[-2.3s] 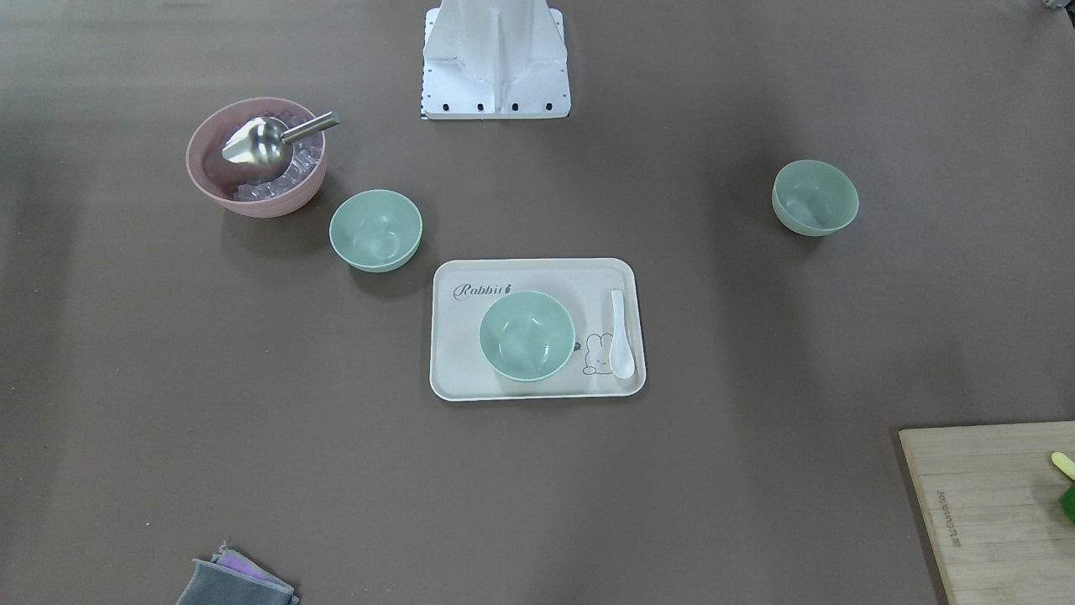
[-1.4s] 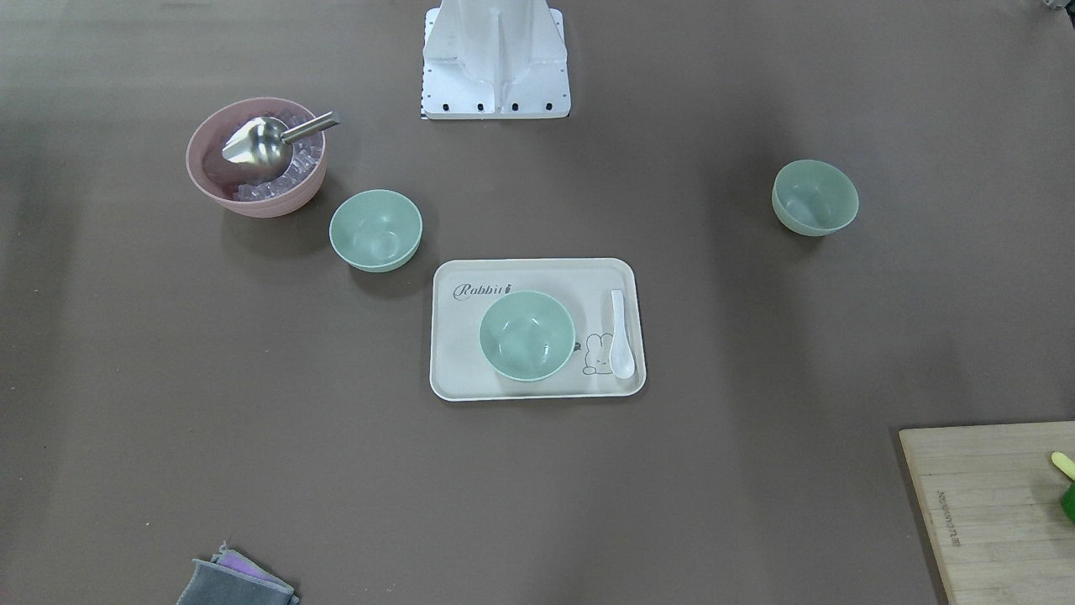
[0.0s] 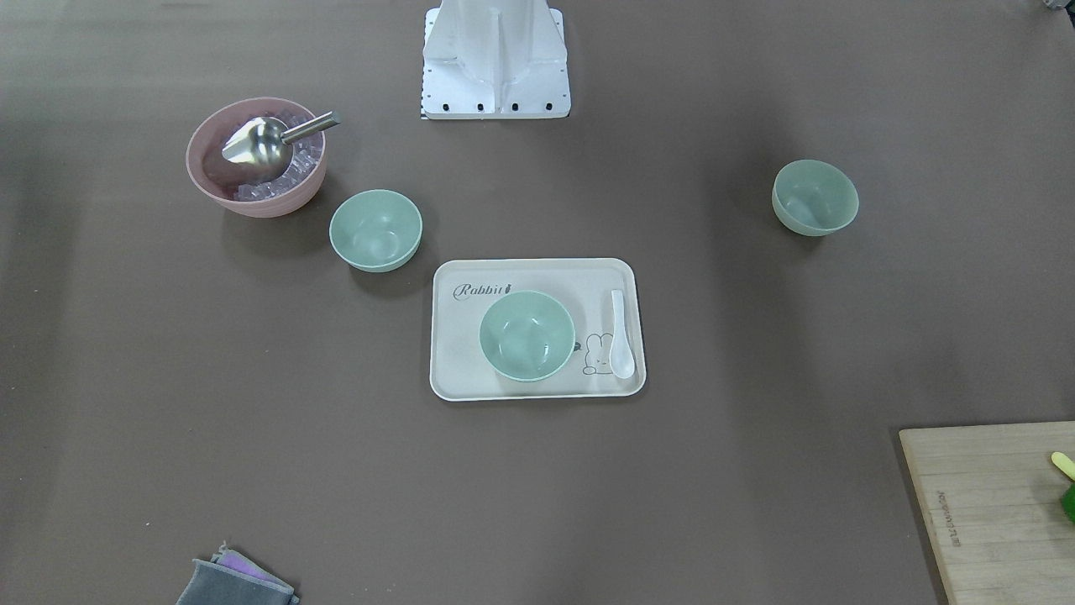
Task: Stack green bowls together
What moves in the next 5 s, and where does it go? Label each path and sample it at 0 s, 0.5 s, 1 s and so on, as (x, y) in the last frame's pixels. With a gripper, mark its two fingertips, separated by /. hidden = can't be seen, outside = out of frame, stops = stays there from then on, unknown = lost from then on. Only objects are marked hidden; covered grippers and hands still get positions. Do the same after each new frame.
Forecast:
robot's left gripper: outside outside outside outside outside/(1069, 219) (1060, 240)/(999, 240) (956, 251)/(901, 250) (917, 236)/(866, 236) (897, 220)/(848, 218) (877, 212)/(844, 209) (865, 211)/(843, 208)

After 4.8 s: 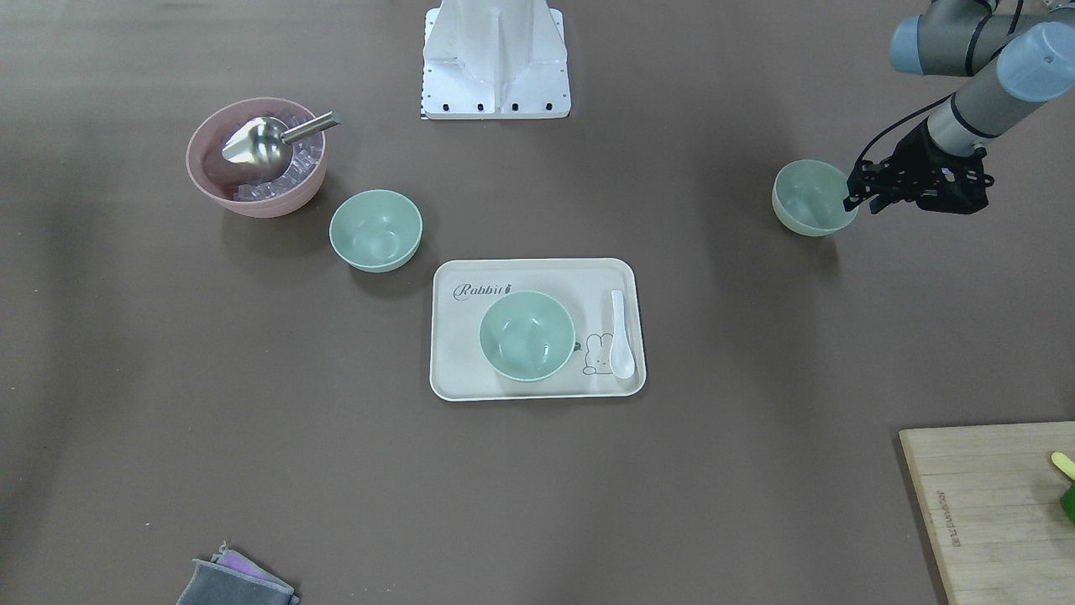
green bowl: (815, 198) (812, 200) (810, 202) (807, 201) (805, 192) (796, 199) (784, 217) (768, 234) (738, 246) (707, 258) (681, 269)
robot's left gripper: (870, 211)/(843, 208) (859, 209)/(840, 207) (850, 208)/(841, 206) (845, 205)/(844, 204) (844, 189)/(842, 189) (839, 207)/(838, 207) (832, 218)/(830, 218) (814, 231)/(812, 231) (799, 239)/(796, 239) (756, 253)/(753, 253) (727, 261)/(725, 261)
robot's right gripper: outside outside outside outside outside (48, 295)/outside (223, 286)/(154, 313) (314, 273)/(263, 309) (342, 261)/(298, 299) (346, 262)/(306, 296) (349, 260)/(309, 294)

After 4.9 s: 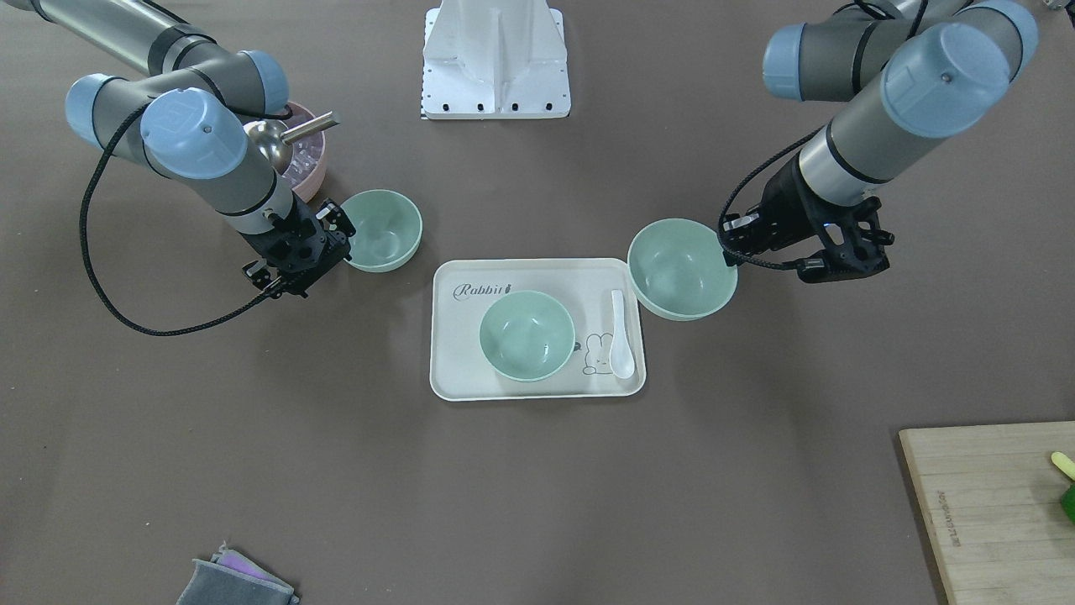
green bowl: (682, 269) (679, 269) (675, 269) (674, 269) (674, 269) (674, 269) (674, 269) (669, 274) (648, 284) (606, 294) (568, 304)
green bowl: (375, 230) (378, 229) (381, 228) (383, 227) (383, 227) (383, 227) (384, 226) (382, 224) (367, 230) (335, 252) (306, 271)
robot's left gripper: (730, 261)/(728, 261) (721, 260)/(719, 260) (721, 260)/(718, 260) (722, 260)/(719, 260) (722, 260)/(720, 261) (722, 260)/(719, 260) (722, 260)/(719, 260) (721, 260)/(719, 260) (694, 271)/(692, 272) (653, 282)/(651, 283) (610, 281)/(608, 282)
robot's right gripper: (349, 260)/(309, 294) (350, 261)/(316, 290) (350, 261)/(326, 282) (355, 255)/(331, 275) (358, 251)/(336, 270) (362, 247)/(342, 265) (354, 255)/(352, 256) (348, 250)/(347, 251) (339, 249)/(337, 251) (308, 264)/(306, 265) (253, 280)/(251, 280)

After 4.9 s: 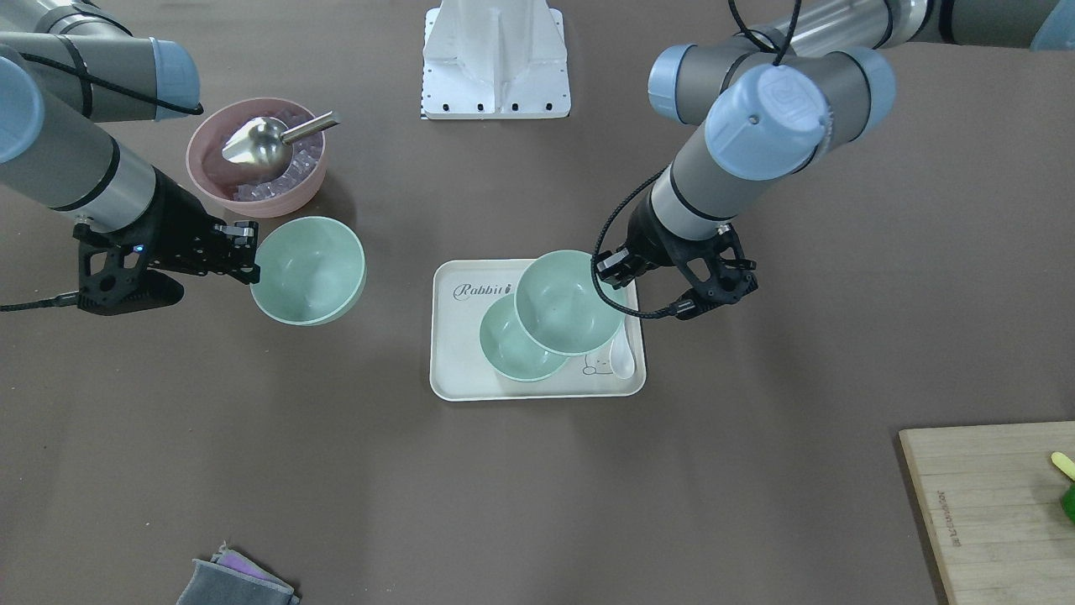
green bowl: (571, 302) (554, 310) (537, 317) (525, 324) stops
green bowl: (307, 271) (301, 275) (294, 280) (289, 284) (291, 284) (292, 284) stops
robot's left gripper: (617, 282)/(615, 283) (584, 286)/(582, 286) (570, 302)/(568, 303) stops
robot's right gripper: (260, 278)/(258, 278) (240, 284)/(237, 284) (238, 285)/(236, 285) (239, 286)/(236, 286) (241, 285)/(239, 285) (243, 285)/(240, 285) stops

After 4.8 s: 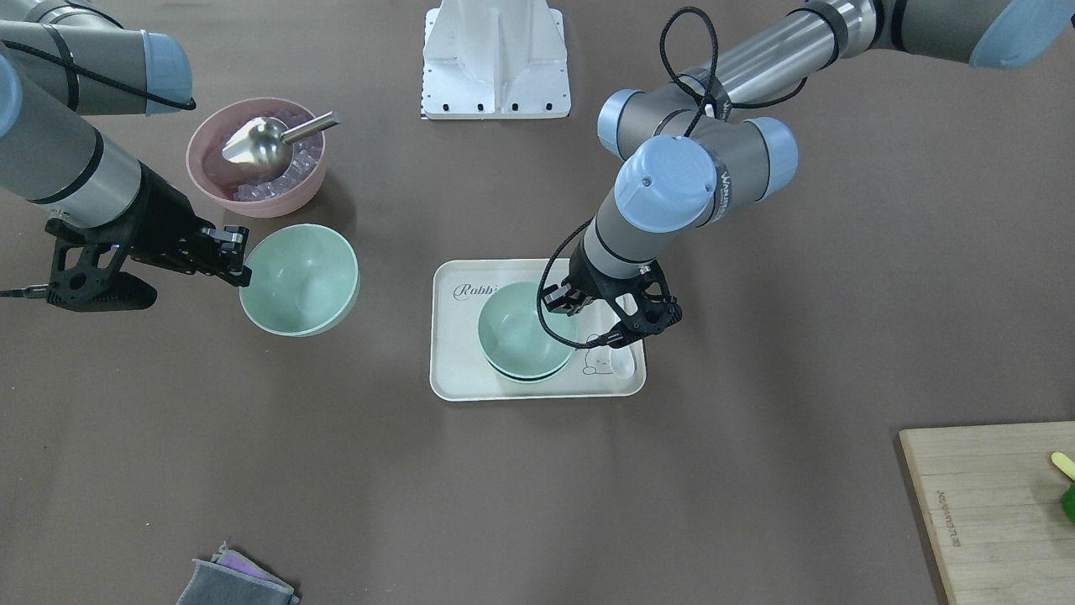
green bowl: (299, 281) (300, 280) (300, 279) (301, 279) (301, 279) (301, 279) (303, 278) (304, 277) (358, 282) (416, 294) (472, 312)
robot's left gripper: (569, 309)/(567, 310) (572, 309)/(570, 310) (570, 308)/(568, 308) (570, 308)/(568, 308) (570, 307)/(568, 308) (571, 309)/(569, 310) (571, 309)/(569, 310) (587, 296)/(549, 310) (655, 276)/(597, 291) (740, 260)/(679, 270) (778, 255)/(716, 262)
robot's right gripper: (250, 281)/(247, 281) (250, 281)/(248, 281) (251, 280)/(248, 281) (250, 281)/(248, 281) (251, 280)/(248, 280) (252, 280)/(249, 280) (252, 279)/(249, 280) (254, 279)/(251, 279) (303, 276)/(301, 276) (379, 298)/(376, 298) (437, 327)/(434, 327)

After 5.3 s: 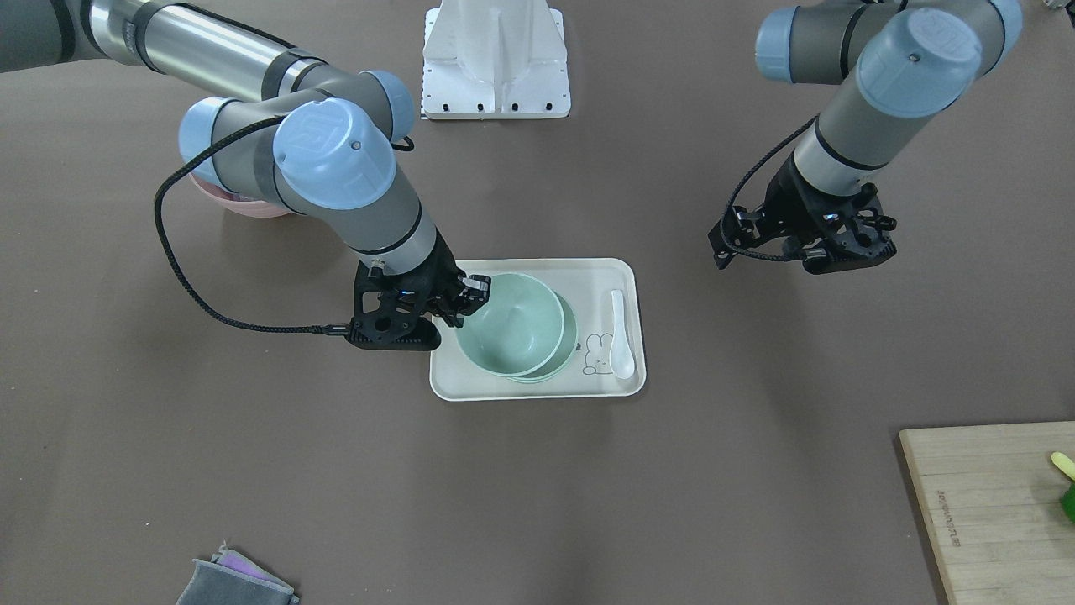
green bowl: (509, 324) (514, 322) (519, 320) (524, 318) (529, 325) (531, 330) (527, 330) (524, 326) (519, 322) stops
robot's left gripper: (781, 256)/(719, 263) (783, 257)/(722, 265) (784, 259)/(722, 268) (784, 261)/(723, 270) (783, 261)/(723, 270) (782, 262)/(721, 271) (780, 263)/(720, 272) (779, 264)/(718, 273) (779, 264)/(718, 273) (782, 263)/(721, 272) (825, 257)/(761, 265)
robot's right gripper: (461, 324)/(459, 324) (475, 313)/(473, 313) (476, 316)/(474, 316) (480, 316)/(477, 316) (483, 321)/(481, 321) (487, 332)/(485, 332) (483, 333)/(481, 333) (484, 329)/(481, 329) (474, 319)/(463, 319) (495, 311)/(439, 313) (428, 317)/(363, 317)

